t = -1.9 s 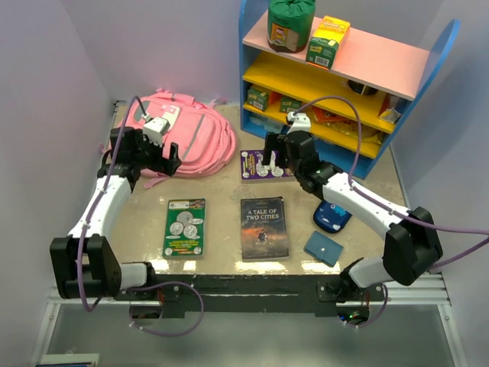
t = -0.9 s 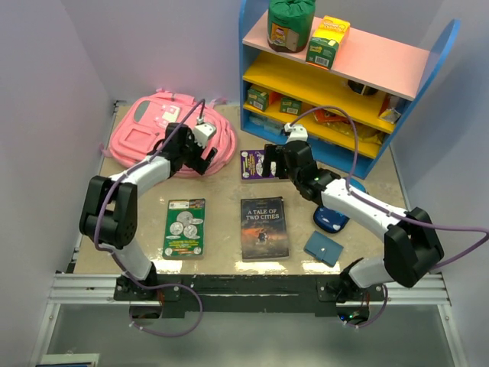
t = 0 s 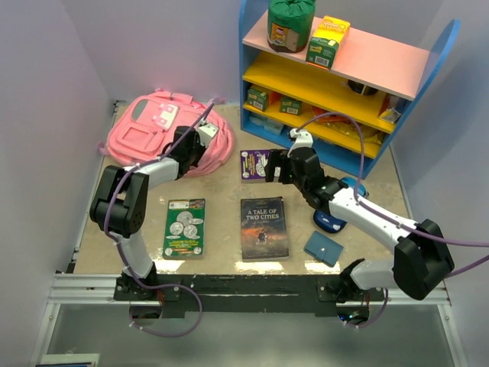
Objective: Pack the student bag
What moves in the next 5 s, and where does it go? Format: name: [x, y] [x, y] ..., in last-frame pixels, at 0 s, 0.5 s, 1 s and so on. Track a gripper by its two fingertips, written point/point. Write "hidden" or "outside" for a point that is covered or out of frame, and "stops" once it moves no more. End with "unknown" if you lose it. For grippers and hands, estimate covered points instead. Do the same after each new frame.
pink backpack: [170, 134] [174, 130] [188, 136] [194, 174] [190, 184] [187, 191] [184, 194] [184, 192] [188, 196] [191, 205] [191, 206]
green coin book: [184, 228] [184, 228] [184, 228] [184, 228] [184, 228] [182, 228] [176, 230] [174, 230] [173, 230] hidden hidden
robot's left gripper: [193, 151]/[196, 153] [192, 141]/[192, 141] [190, 126]/[190, 126] [184, 180]/[184, 180] [176, 204]/[176, 205] [188, 188]/[193, 217] [203, 201]/[205, 227] [200, 210]/[200, 211] [202, 202]/[202, 202] [198, 215]/[198, 216] [197, 218]/[197, 218]
robot's right gripper: [266, 168]/[289, 167] [267, 165]/[288, 164] [267, 164]/[288, 162] [258, 159]/[277, 158] [235, 194]/[251, 190] [226, 222]/[235, 218] [223, 229]/[227, 227] [233, 207]/[245, 200] [228, 200]/[240, 180] [226, 212]/[233, 193] [225, 213]/[230, 194]

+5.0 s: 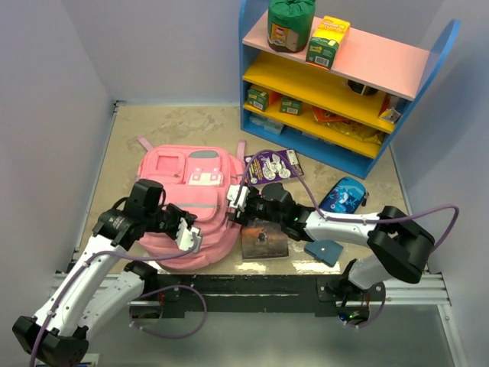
robot's left gripper: [197, 218]/[196, 219] [197, 217]/[197, 217] [197, 218]/[196, 218] [197, 218]/[197, 218] [201, 210]/[201, 215] [203, 207]/[203, 216] [204, 209]/[204, 224] [202, 215]/[203, 228] [200, 214]/[200, 214] [192, 205]/[192, 206] [192, 207]/[192, 207]
robot's right gripper: [225, 212]/[231, 193] [222, 210]/[227, 192] [217, 207]/[220, 195] [217, 205]/[218, 205] [218, 214]/[218, 214] [229, 210]/[229, 210] [234, 196]/[242, 181] [233, 196]/[241, 180] [225, 198]/[230, 182] [224, 201]/[227, 184] [222, 198]/[225, 182]

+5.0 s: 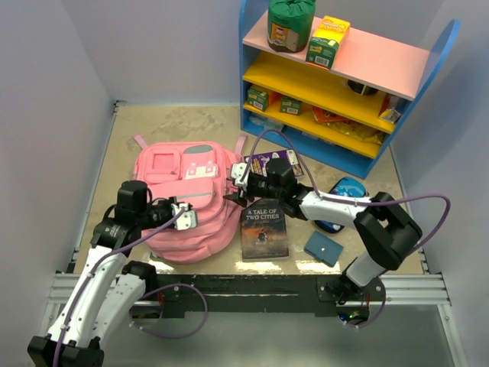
robot's right gripper: [223, 197]/[226, 181] [215, 199]/[217, 184] [211, 201]/[212, 188] [211, 196]/[211, 196] [216, 198]/[216, 198] [216, 205]/[216, 205] [218, 208]/[218, 208] [216, 200]/[216, 200] [219, 204]/[219, 204] [222, 210]/[222, 210] [220, 213]/[220, 213]

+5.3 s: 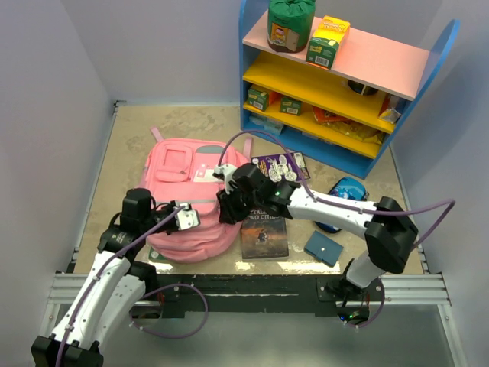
robot's right gripper: [219, 221]/[224, 218] [228, 217]/[240, 204] [222, 205]/[231, 188] [218, 206]/[226, 191] [217, 208]/[224, 194] [217, 204]/[220, 197] [215, 209]/[215, 209] [213, 214]/[214, 212] [215, 212]/[223, 201] [215, 205]/[219, 196] [212, 208]/[212, 207]

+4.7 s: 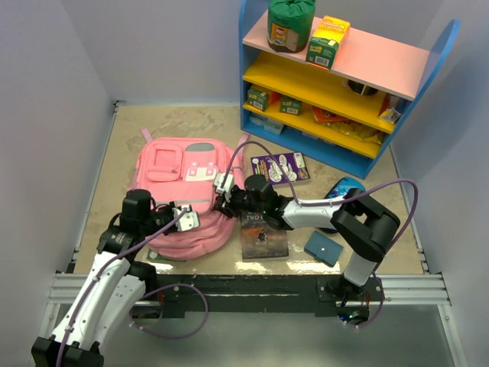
pink backpack: [188, 196] [188, 196] [188, 196] [188, 196] [187, 196] [187, 196] [188, 196] [188, 196] [188, 194] [189, 189] [189, 185]
robot's left gripper: [190, 212]/[190, 213] [190, 212]/[190, 213] [190, 212]/[190, 213] [190, 212]/[190, 212] [189, 212]/[190, 212] [189, 212]/[190, 212] [190, 212]/[191, 212] [177, 184]/[185, 201] [143, 176]/[155, 191] [116, 190]/[124, 199] [141, 205]/[147, 215]
robot's right gripper: [211, 208]/[214, 201] [214, 206]/[214, 206] [218, 209]/[221, 199] [213, 211]/[217, 196] [206, 208]/[207, 203] [207, 205]/[207, 205] [203, 216]/[203, 216] [191, 209]/[191, 209] [193, 209]/[193, 209] [197, 207]/[197, 206] [194, 201]/[194, 201]

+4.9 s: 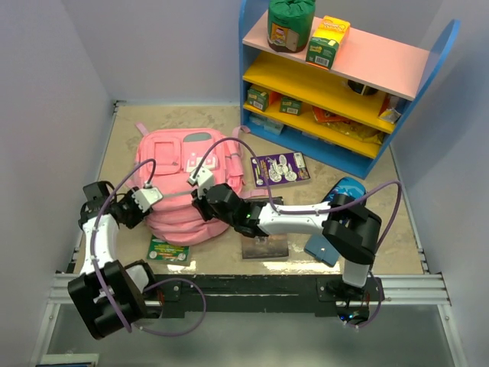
green coin book: [171, 232] [173, 233] [183, 232] stops
robot's left gripper: [139, 205]/[146, 215] [150, 208]/[152, 212] [160, 213]/[161, 214] [157, 199]/[158, 202] [166, 173]/[169, 187] [196, 184]/[199, 200] [196, 180]/[200, 199] [193, 180]/[198, 199] [193, 178]/[199, 203] [196, 181]/[200, 207] [195, 180]/[199, 207]
robot's right gripper: [194, 202]/[195, 201] [181, 201]/[181, 200] [162, 206]/[163, 205] [157, 214]/[167, 205] [182, 209]/[201, 192] [274, 188]/[299, 195] [296, 227]/[321, 236] [301, 229]/[326, 239] [303, 239]/[326, 247] [306, 244]/[315, 247] [306, 248]/[307, 248]

